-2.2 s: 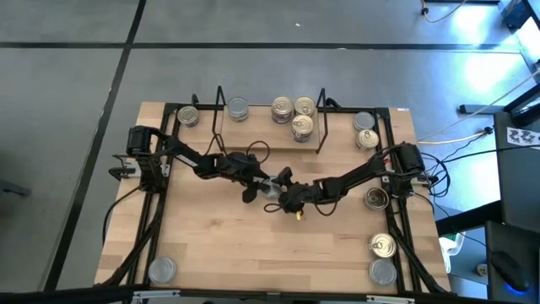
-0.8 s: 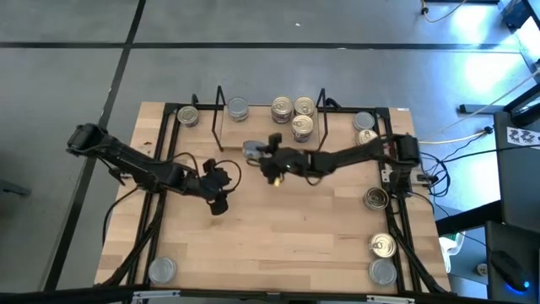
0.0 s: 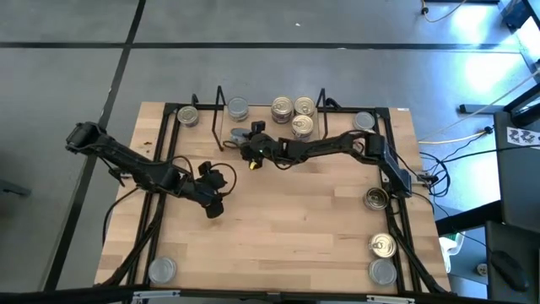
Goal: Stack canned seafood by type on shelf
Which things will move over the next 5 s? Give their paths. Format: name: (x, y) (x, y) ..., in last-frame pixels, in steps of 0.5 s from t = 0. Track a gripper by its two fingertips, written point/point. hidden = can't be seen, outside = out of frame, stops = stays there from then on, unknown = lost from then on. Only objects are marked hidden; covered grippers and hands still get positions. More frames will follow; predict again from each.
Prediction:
gray-lidded silver can: (162, 270) (162, 270) (162, 270) (162, 270) (162, 270) (162, 270) (162, 270) hidden hidden (222, 229) (260, 213)
robot's left gripper: (228, 184)/(230, 193) (228, 184)/(231, 193) (228, 184)/(231, 193) (228, 183)/(231, 192) (228, 182)/(231, 192) (232, 186)/(234, 196) (236, 212)/(236, 222) (179, 260)/(179, 267) (166, 269)/(166, 274) (223, 232)/(223, 233) (269, 215)/(269, 215)
robot's right gripper: (243, 142)/(243, 135) (240, 149)/(241, 136) (247, 152)/(248, 141) (250, 147)/(253, 138) (241, 142)/(245, 133) (258, 171)/(257, 161) (278, 186)/(279, 176) (271, 205)/(273, 195) (268, 209)/(270, 199) (269, 210)/(270, 200) (280, 211)/(280, 201)

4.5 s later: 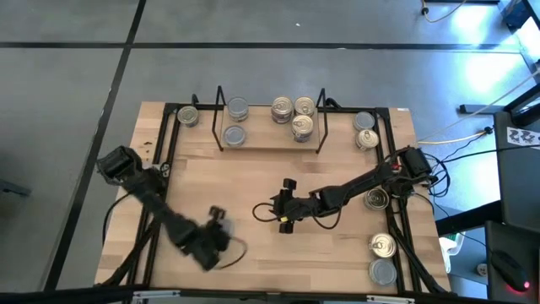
gray-lidded silver can: (222, 229) (260, 213) (272, 208) (270, 207) (271, 202) (273, 200) (273, 198) (269, 187) (257, 162) (246, 137) (239, 133)
robot's left gripper: (223, 232)/(223, 233) (269, 215)/(269, 215) (266, 210)/(266, 210) (267, 207)/(267, 207) (267, 204)/(267, 204) (268, 200)/(268, 200) (269, 201)/(269, 201) (263, 198)/(263, 198) (236, 187)/(236, 187) (228, 187)/(228, 187) (227, 187)/(227, 187)
robot's right gripper: (269, 210)/(270, 200) (280, 211)/(280, 201) (286, 216)/(284, 205) (273, 227)/(269, 208) (273, 221)/(268, 203) (277, 211)/(272, 195) (277, 204)/(272, 195) (277, 208)/(275, 202) (264, 182)/(263, 175) (246, 142)/(247, 134) (236, 132)/(236, 124)

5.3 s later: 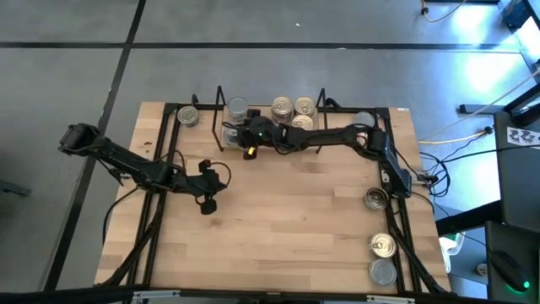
gold pull-tab can: (376, 199) (376, 199) (376, 199) (376, 199) (376, 199) (376, 199) (376, 199) (376, 199) (376, 199) (348, 202) (314, 205)
robot's left gripper: (227, 187)/(227, 187) (227, 187)/(227, 187) (227, 187)/(227, 187) (227, 187)/(227, 187) (227, 187)/(227, 187) (228, 187)/(228, 187) (240, 188)/(240, 188) (252, 187)/(252, 187) stops
robot's right gripper: (235, 134)/(236, 124) (237, 135)/(239, 125) (236, 139)/(237, 129) (237, 138)/(239, 124) (239, 143)/(240, 126) (252, 158)/(251, 140) (306, 196)/(306, 180) (363, 198)/(367, 191) (372, 201)/(374, 198) (338, 202)/(340, 198) (307, 209)/(307, 205)

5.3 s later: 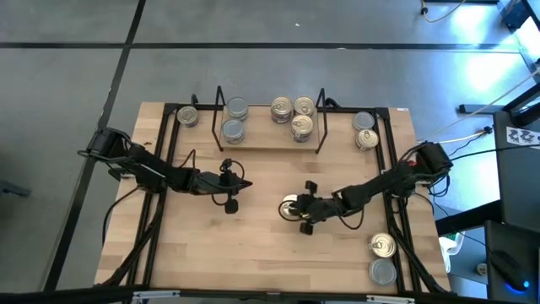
gold pull-tab can: (293, 207) (289, 205) (285, 203) (283, 200) (287, 197) (288, 196) (288, 196) (289, 195) (288, 197) (284, 193) (277, 160)
robot's left gripper: (253, 184)/(253, 184) (259, 185)/(259, 186) (286, 195)/(286, 197) (284, 195)/(283, 204) (286, 189)/(286, 198) (287, 186)/(287, 195) (287, 186)/(287, 194) (287, 186)/(287, 194) (287, 184)/(287, 192) (264, 175)/(264, 184) (244, 181)/(244, 190)
robot's right gripper: (291, 211)/(292, 207) (278, 209)/(278, 204) (292, 212)/(292, 207) (290, 226)/(288, 209) (286, 224)/(285, 206) (292, 212)/(290, 196) (294, 207)/(291, 193) (291, 203)/(289, 190) (290, 203)/(289, 194) (286, 202)/(286, 193) (277, 170)/(278, 160)

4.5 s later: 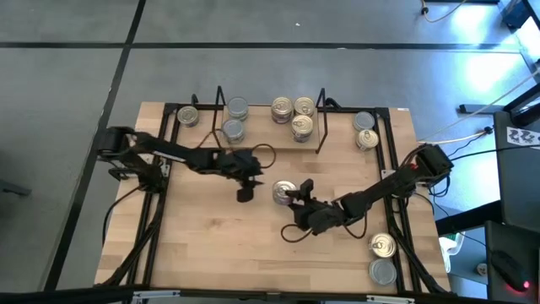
gold pull-tab can: (284, 193) (277, 160) (275, 138) stops
robot's left gripper: (264, 175)/(264, 184) (244, 181)/(244, 190) stops
robot's right gripper: (286, 202)/(286, 193) (277, 170)/(278, 160) (274, 146)/(276, 137) (276, 144)/(278, 133) (275, 151)/(279, 135) (317, 143)/(325, 132) (357, 138)/(362, 134) (367, 137)/(367, 137) (365, 136)/(366, 136) (367, 141)/(367, 141) (360, 152)/(360, 151)

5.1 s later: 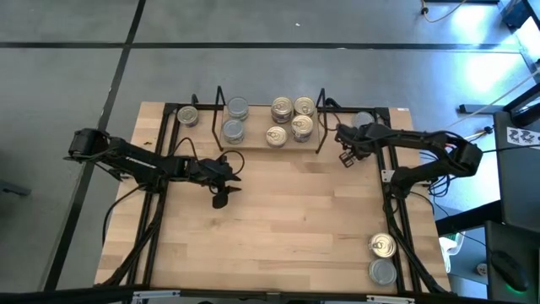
gold pull-tab can: hidden hidden hidden (293, 195) (275, 201) (276, 203) (275, 199) (277, 198) (280, 198) stops
robot's left gripper: (242, 181)/(242, 189) (242, 181)/(242, 189) (243, 180)/(243, 189) (252, 186)/(252, 195) (273, 196)/(272, 205) (278, 199)/(277, 208) (278, 195)/(277, 204) (281, 193)/(279, 201) (280, 191)/(279, 199) (280, 190)/(279, 198) (266, 184)/(266, 192)
robot's right gripper: (359, 154)/(360, 154) (353, 166)/(354, 166) (326, 187)/(326, 187) (296, 203)/(296, 202) (278, 208)/(278, 208) (278, 211)/(278, 210) (278, 228)/(275, 212) (283, 219)/(279, 201) (285, 205)/(281, 191) (284, 203)/(282, 196) (285, 207)/(283, 198)

